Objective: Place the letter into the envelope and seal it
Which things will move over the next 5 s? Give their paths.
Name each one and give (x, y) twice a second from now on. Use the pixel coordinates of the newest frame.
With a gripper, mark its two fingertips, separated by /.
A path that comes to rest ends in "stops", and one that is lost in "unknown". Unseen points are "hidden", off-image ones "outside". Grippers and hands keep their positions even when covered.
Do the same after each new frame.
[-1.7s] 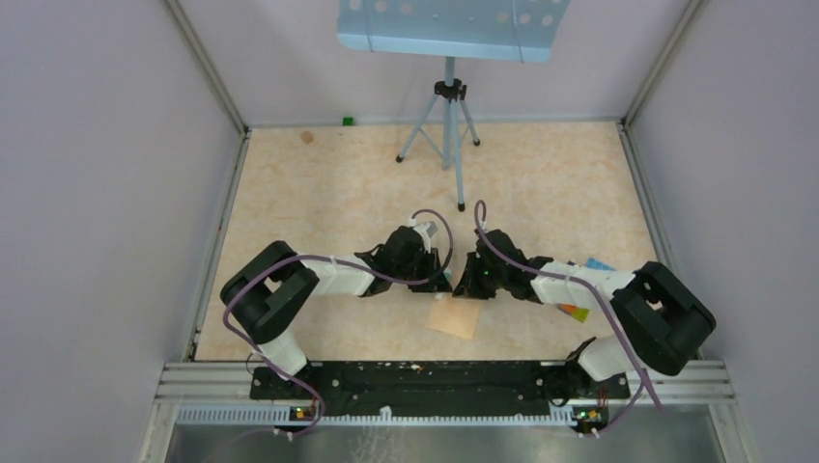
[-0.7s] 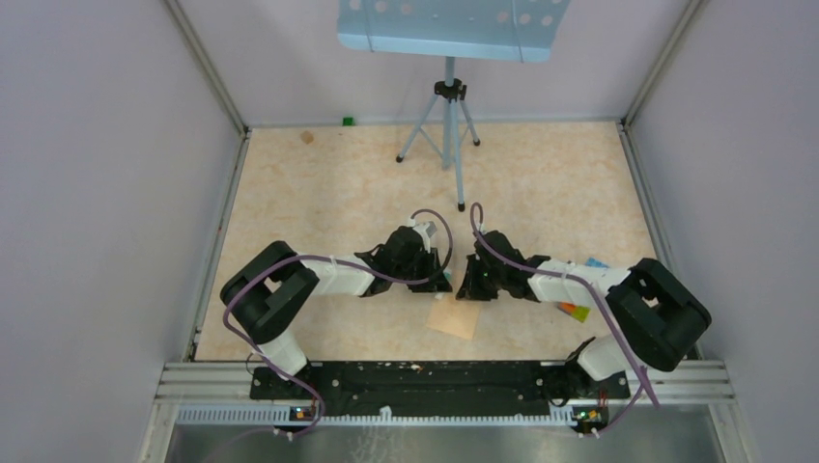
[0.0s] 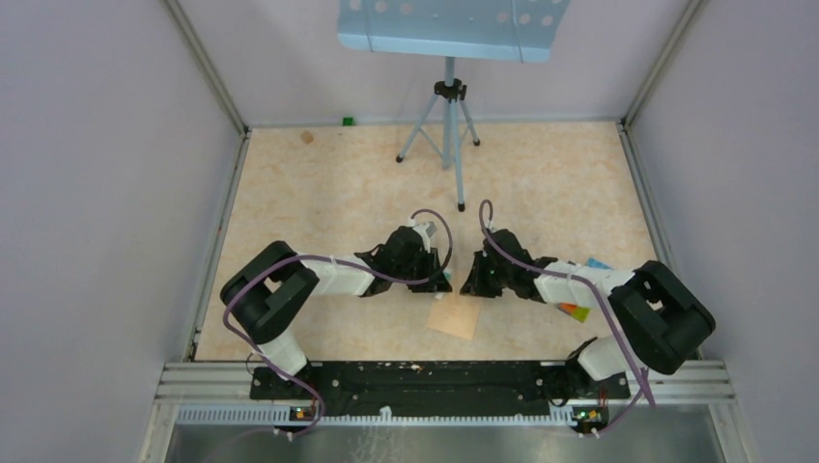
green and white glue stick: (444, 283) (444, 283) (443, 283) (443, 283) (443, 282) (441, 281) (440, 280) (439, 280) (444, 264) (449, 248) (450, 248)
robot's left gripper: (445, 288)/(450, 288) (444, 288)/(449, 288) (444, 288)/(449, 288) (444, 288)/(449, 287) (444, 288)/(449, 287) (443, 287)/(448, 286) (443, 286)/(448, 286) (442, 286)/(447, 285) (441, 283)/(446, 281) (452, 245)/(456, 246) (456, 247)/(459, 253)
robot's right gripper: (462, 291)/(463, 291) (468, 289)/(468, 289) (460, 298)/(460, 298) (458, 302)/(458, 302) (457, 306)/(457, 306) (453, 304)/(453, 304) (449, 306)/(449, 306) (447, 308)/(447, 308) (450, 288)/(455, 287) (458, 226)/(472, 226) (458, 229)/(472, 226)

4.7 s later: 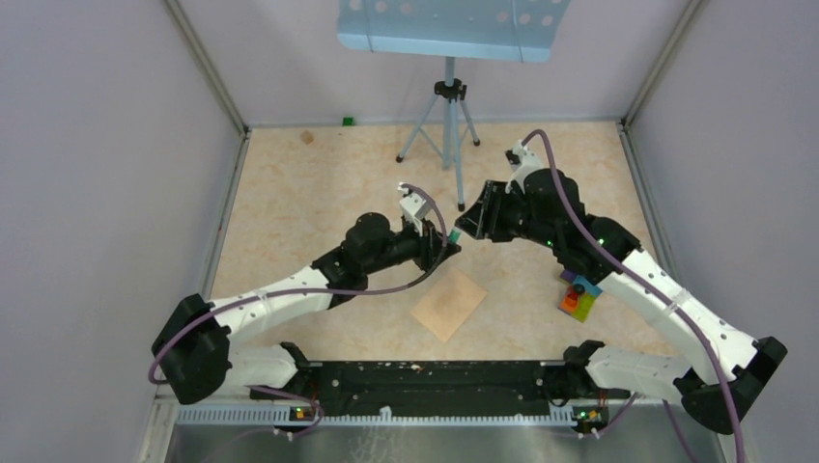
green and white glue stick: (452, 240) (448, 254) (444, 268) (437, 250) (435, 249) (435, 254) (433, 257) (433, 251) (433, 244) (431, 245) (433, 267)
robot's left gripper: (455, 242)/(459, 246) (452, 255)/(455, 262) (449, 269)/(451, 276) (441, 248)/(445, 255) (440, 245)/(444, 252) (441, 252)/(444, 259) (445, 276)/(447, 283) (434, 246)/(438, 253) (431, 240)/(436, 246) (430, 242)/(435, 248) (440, 265)/(443, 273)
robot's right gripper: (458, 221)/(471, 221) (460, 236)/(473, 230) (458, 249)/(467, 240) (443, 246)/(456, 242) (439, 238)/(450, 236) (442, 242)/(445, 241) (442, 269)/(449, 256) (444, 238)/(459, 235) (437, 235)/(448, 234) (437, 235)/(442, 235) (442, 255)/(446, 251)

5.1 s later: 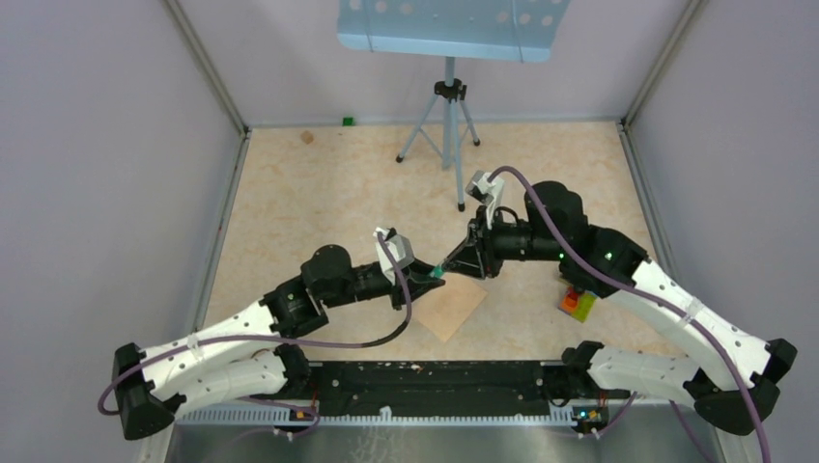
green and white glue stick: (434, 274) (435, 260) (429, 243) (429, 244) (427, 262) (426, 261) (425, 252) (427, 256) (430, 271) (434, 271) (432, 255)
robot's left gripper: (442, 273)/(445, 281) (437, 258)/(441, 265) (429, 240)/(434, 246) (428, 241)/(433, 248) (431, 261)/(435, 267) (431, 266)/(435, 273) (425, 244)/(429, 251) (424, 242)/(429, 249) (436, 270)/(439, 277) (441, 268)/(443, 275) (436, 253)/(440, 260)
robot's right gripper: (444, 262)/(446, 258) (440, 237)/(454, 230) (437, 231)/(451, 230) (435, 234)/(440, 234) (436, 249)/(437, 248) (429, 254)/(441, 242) (432, 237)/(443, 236) (431, 235)/(434, 235) (434, 258)/(436, 255) (432, 254)/(445, 243) (436, 239)/(446, 237)

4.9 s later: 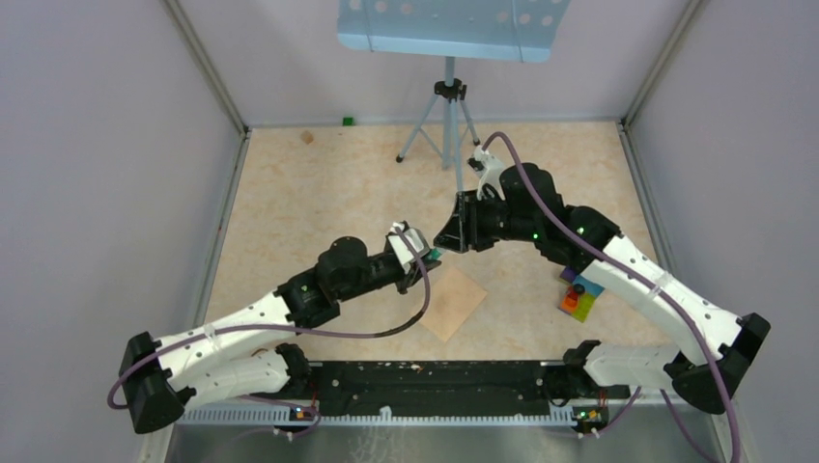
green and white glue stick: (433, 256) (431, 251) (431, 250) (431, 267) (436, 278) (438, 272) (438, 269) (438, 268) (441, 268) (442, 267) (427, 249)
robot's left gripper: (436, 254)/(440, 261) (432, 247)/(437, 254) (432, 247)/(436, 253) (437, 267)/(440, 274) (444, 283)/(446, 291) (445, 272)/(447, 279) (444, 268)/(447, 275) (445, 267)/(448, 274) (447, 261)/(453, 275) (451, 268)/(453, 272) (437, 245)/(441, 248)
robot's right gripper: (435, 240)/(446, 237) (434, 238)/(443, 237) (436, 239)/(441, 238) (437, 256)/(440, 253) (438, 273)/(445, 256) (441, 255)/(452, 247) (440, 259)/(451, 252) (443, 257)/(445, 256) (442, 263)/(443, 262) (442, 260)/(444, 259) (449, 229)/(474, 221)

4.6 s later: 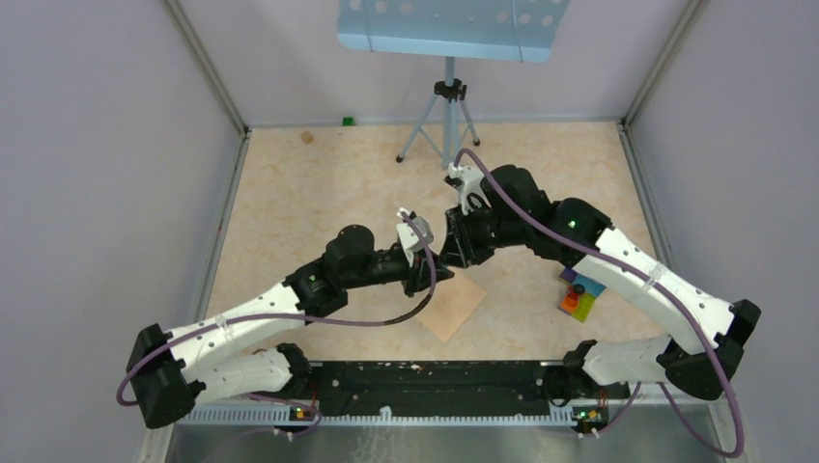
green and white glue stick: (442, 267) (421, 242) (406, 228) (401, 223) (401, 223) (401, 221) (398, 218) (396, 217) (393, 209) (396, 185) (403, 162)
small white glue cap: hidden (496, 235) hidden hidden (496, 237) (496, 237) (496, 237) hidden hidden (438, 176) (425, 167)
robot's left gripper: (451, 266)/(453, 272) (430, 236)/(434, 238) (414, 222)/(418, 220) (408, 217)/(412, 215) (408, 218)/(412, 216) (408, 217)/(411, 214) (405, 214)/(408, 211) (403, 212)/(407, 209) (396, 205)/(397, 201) (405, 170)/(403, 166) (412, 150)/(409, 145)
robot's right gripper: (439, 260)/(446, 255) (462, 216)/(488, 211) (485, 230)/(505, 229) (489, 240)/(504, 238) (491, 233)/(501, 232) (494, 233)/(499, 233) (491, 234)/(500, 234) (494, 236)/(498, 235) (472, 201)/(474, 201) (437, 174)/(439, 174) (430, 166)/(432, 166)

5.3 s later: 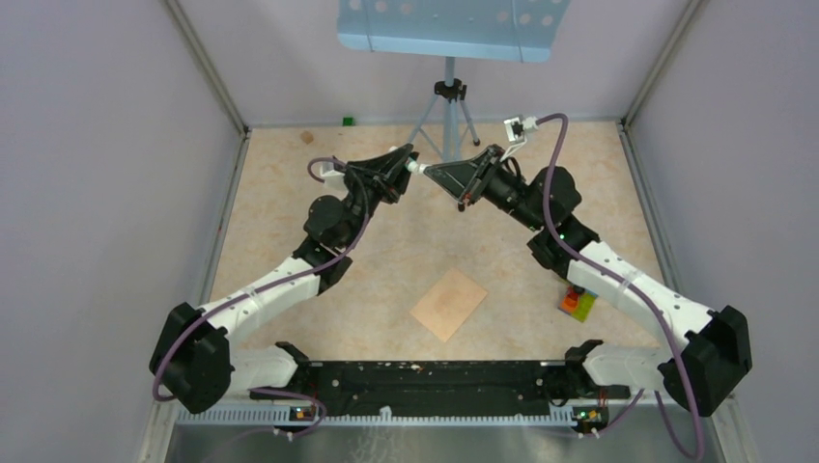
green and white glue stick: (403, 159) (404, 157) (402, 155) (405, 157) (407, 156) (406, 154) (408, 161) (412, 172) (421, 182) (424, 189) (426, 195)
small white glue cap: (422, 169) (420, 166) (417, 166) (419, 168) (420, 169) (418, 168) hidden hidden (429, 205) (429, 209) (430, 216)
robot's left gripper: (413, 149)/(410, 145) (415, 148)/(412, 143) (413, 148)/(410, 143) (417, 151)/(416, 146) (419, 153)/(419, 148) (418, 150)/(418, 145) (418, 158)/(420, 153) (426, 168)/(430, 166) (431, 170)/(435, 171) (435, 170)/(438, 172) (437, 177)/(440, 180)
robot's right gripper: (427, 168)/(428, 167) (423, 168)/(425, 167) (419, 169)/(421, 168) (421, 171)/(424, 170) (421, 173)/(423, 172) (418, 171)/(421, 171) (417, 180)/(420, 179) (423, 192)/(440, 185) (446, 213)/(453, 209) (425, 214)/(426, 214) (430, 205)/(430, 205)

